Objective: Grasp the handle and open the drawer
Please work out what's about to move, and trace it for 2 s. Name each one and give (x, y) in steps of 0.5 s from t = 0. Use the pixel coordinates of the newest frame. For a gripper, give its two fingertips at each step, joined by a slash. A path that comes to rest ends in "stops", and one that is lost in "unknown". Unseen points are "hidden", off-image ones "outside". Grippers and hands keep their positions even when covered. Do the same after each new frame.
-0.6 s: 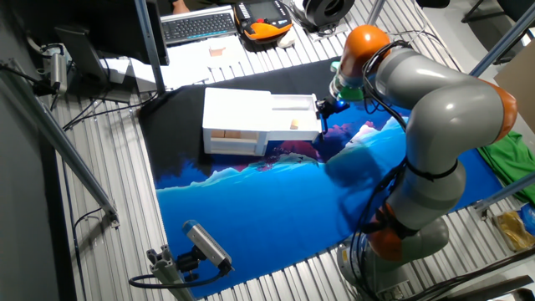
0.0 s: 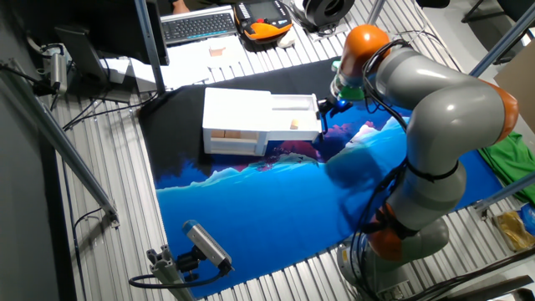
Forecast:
gripper: (321, 115)/(328, 115) (326, 111)/(333, 111) (332, 110)/(332, 110) stops

